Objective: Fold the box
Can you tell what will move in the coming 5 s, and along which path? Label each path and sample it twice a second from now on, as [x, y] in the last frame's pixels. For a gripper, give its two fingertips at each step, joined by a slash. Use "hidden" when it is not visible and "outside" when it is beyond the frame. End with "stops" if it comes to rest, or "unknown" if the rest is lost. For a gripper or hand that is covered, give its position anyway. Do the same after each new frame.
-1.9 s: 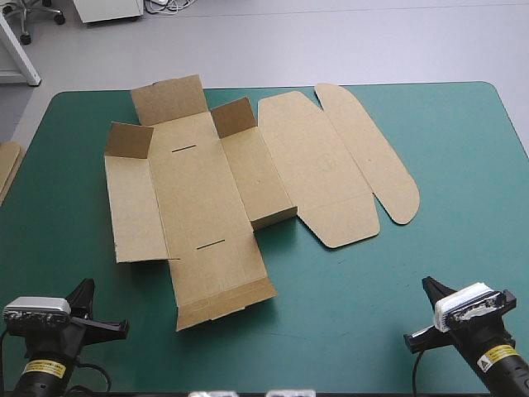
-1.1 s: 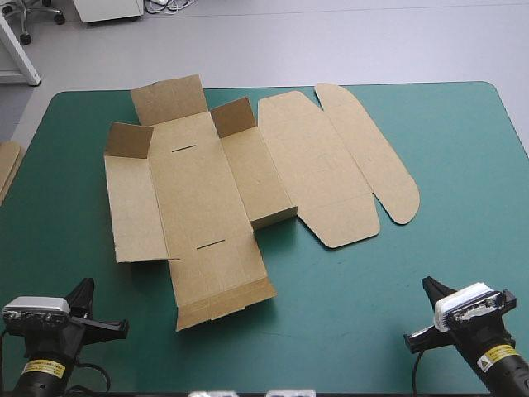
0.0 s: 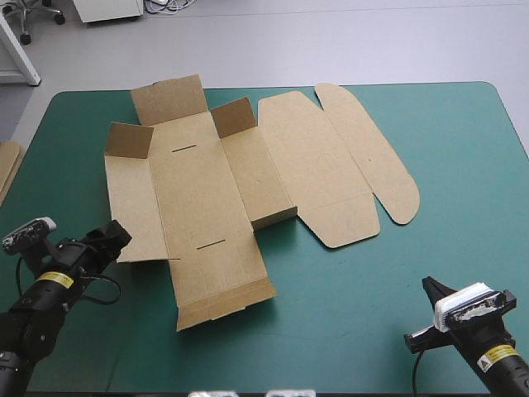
brown cardboard box: [248, 187] [248, 187] [248, 187] [248, 187] [252, 188] [258, 192] [272, 212] [286, 233] [302, 236] [317, 247] [315, 258]
left gripper: [115, 221]/[129, 237] [104, 214]/[98, 240] [122, 225]/[121, 242] [142, 226]/[137, 236] [141, 216]/[137, 224] [140, 205]/[136, 213] [171, 186]/[168, 194] [205, 167]/[204, 174] [254, 157]/[254, 164] [277, 165]/[276, 172] [273, 172]/[272, 179]
right gripper: [424, 281]/[429, 278] [424, 281]/[429, 278] [424, 281]/[429, 278] [423, 281]/[428, 278] [422, 281]/[427, 278] [422, 281]/[427, 278] [424, 284]/[429, 281] [425, 287]/[430, 284] [453, 290]/[458, 287] [467, 295]/[473, 292] [470, 291]/[476, 288]

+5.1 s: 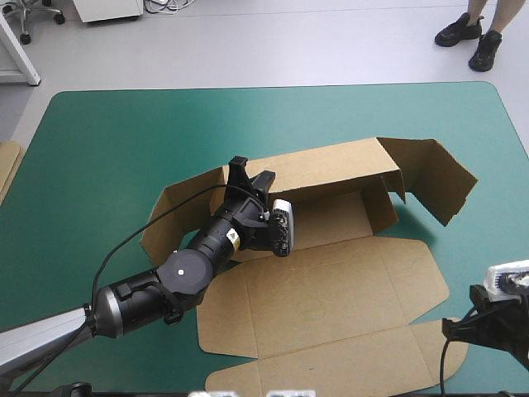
left gripper: [271, 173]/[269, 180] [269, 177]/[268, 184] [268, 180]/[267, 188] [268, 181]/[267, 188] [264, 194]/[263, 202] [264, 194]/[263, 201] [264, 193]/[263, 201] stops
right gripper: [471, 289]/[477, 286] [451, 212]/[456, 208] [426, 138]/[431, 133] [416, 109]/[420, 104] [405, 122]/[408, 117] [402, 138]/[405, 133] [400, 155]/[401, 149] [394, 185]/[394, 178] [388, 205]/[386, 199] [381, 217]/[378, 211] [381, 214]/[378, 208]

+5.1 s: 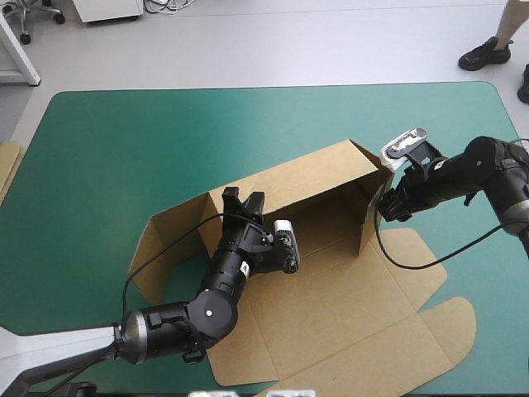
brown cardboard box: [304, 265] [303, 265] [302, 263] [301, 262] [301, 262] [297, 261] [290, 259] [288, 256] [288, 256] [293, 256] [299, 256]
left gripper: [260, 193]/[259, 200] [260, 194]/[259, 201] [257, 193]/[256, 200] [254, 192]/[253, 199] [254, 193]/[253, 201] [255, 193]/[254, 204] [263, 191]/[262, 214] [242, 181]/[245, 209] [172, 158]/[176, 173] [131, 151]/[134, 161] [107, 154]/[109, 163]
right gripper: [381, 213]/[379, 208] [369, 207]/[366, 201] [363, 203]/[361, 197] [358, 199]/[356, 193] [354, 204]/[352, 199] [351, 197]/[348, 191] [347, 193]/[346, 187] [347, 191]/[350, 184] [348, 191]/[350, 184] [355, 190]/[358, 184] [363, 190]/[367, 184]

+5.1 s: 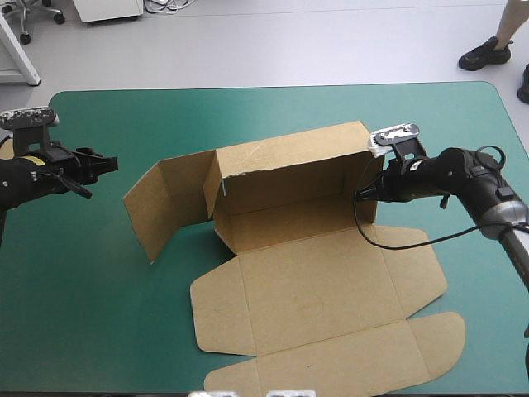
brown cardboard box: [300, 256] [314, 257] [315, 259] [316, 248] [315, 240] [314, 239] [322, 242] [321, 222] [326, 206] [319, 205] [310, 206]
left gripper: [101, 155]/[103, 163] [103, 151]/[105, 159] [105, 153]/[106, 161] [106, 156]/[108, 164] [106, 154]/[107, 162] [106, 152]/[107, 160] [106, 152]/[107, 160] [88, 146]/[90, 153] [82, 167]/[85, 173] [102, 167]/[104, 172] [126, 161]/[128, 166]
right gripper: [365, 189]/[369, 184] [386, 186]/[392, 182] [381, 183]/[389, 179] [375, 168]/[385, 166] [380, 156]/[390, 156] [363, 163]/[378, 160] [363, 166]/[374, 162] [380, 132]/[387, 129] [397, 116]/[405, 113] stops

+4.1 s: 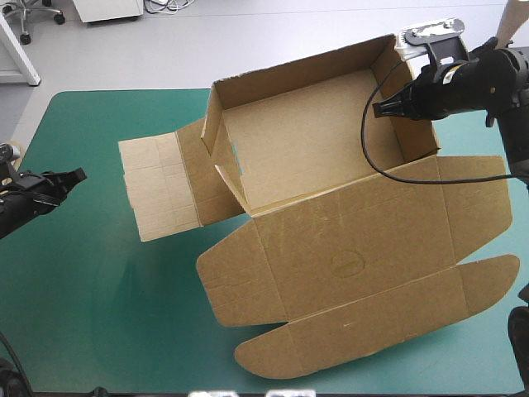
brown cardboard box: [326, 204] [318, 205] [309, 206] [300, 207] [312, 207] [324, 207] [330, 207] [331, 208] [328, 211] [305, 221] [273, 235]
left gripper: [82, 171]/[84, 176] [106, 166]/[108, 171] [130, 161]/[131, 166] [154, 155]/[155, 160] [178, 140]/[179, 145] [202, 124]/[203, 130] [218, 116]/[219, 122] [219, 117]/[220, 123] [233, 114]/[234, 120] [223, 128]/[223, 135] [204, 153]/[202, 159]
right gripper: [400, 114]/[407, 112] [398, 113]/[406, 111] [396, 112]/[404, 110] [394, 112]/[402, 109] [393, 112]/[400, 110] [392, 113]/[399, 110] [395, 113]/[403, 111] [395, 113]/[403, 111] [391, 122]/[398, 120] [359, 133]/[366, 131] [327, 150]/[335, 148]

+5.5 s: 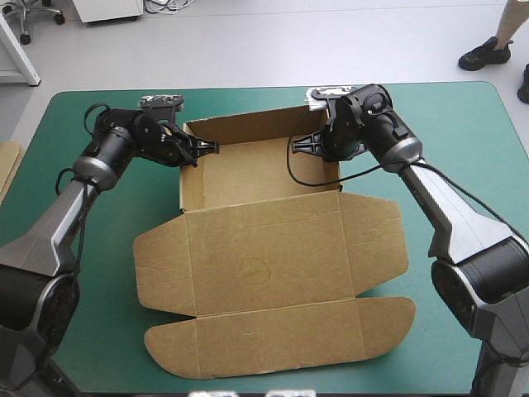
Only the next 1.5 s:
brown cardboard box: [267, 241] [275, 254] stops
left gripper: [198, 159]/[194, 165] [214, 169]/[207, 171] [214, 169]/[207, 171] [221, 169]/[199, 169]
right gripper: [326, 157]/[333, 156] [331, 174]/[338, 173] [329, 176]/[338, 175] [315, 172]/[345, 170]

